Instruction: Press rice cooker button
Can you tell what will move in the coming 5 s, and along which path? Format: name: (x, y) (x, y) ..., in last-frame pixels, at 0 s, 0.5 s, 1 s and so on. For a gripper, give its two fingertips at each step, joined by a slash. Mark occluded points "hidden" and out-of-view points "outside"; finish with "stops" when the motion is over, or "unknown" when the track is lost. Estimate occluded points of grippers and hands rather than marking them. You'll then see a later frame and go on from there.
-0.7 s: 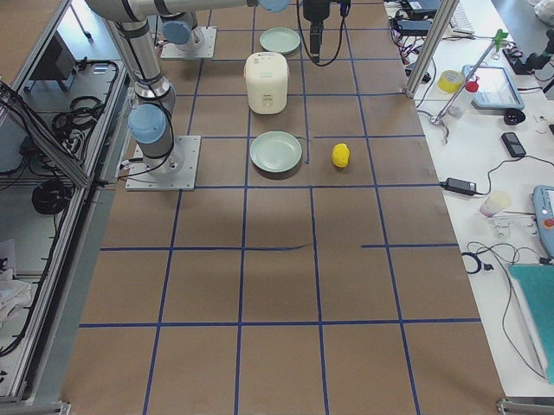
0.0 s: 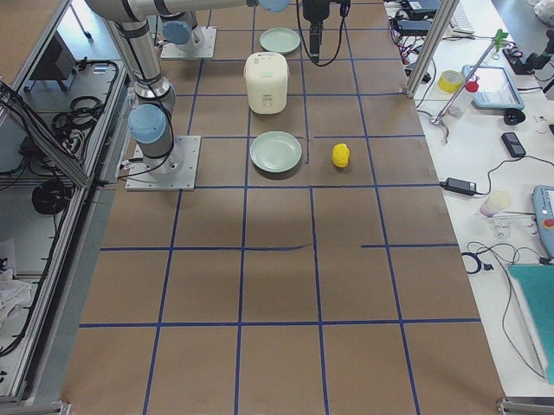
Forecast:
cream rice cooker: (267, 82) (267, 82) (267, 82) (267, 82) (267, 82) (267, 82) (267, 82) (267, 82) (266, 77) (266, 70) (266, 65)
black robot gripper: (315, 62)/(317, 62) (312, 61)/(314, 61) (309, 61)/(311, 61) (294, 63)/(296, 63) (279, 65)/(281, 65) (271, 67)/(273, 67) (270, 69)/(272, 69) (269, 71)/(271, 71) (282, 69)/(284, 69) (300, 66)/(302, 66) (313, 63)/(315, 63)

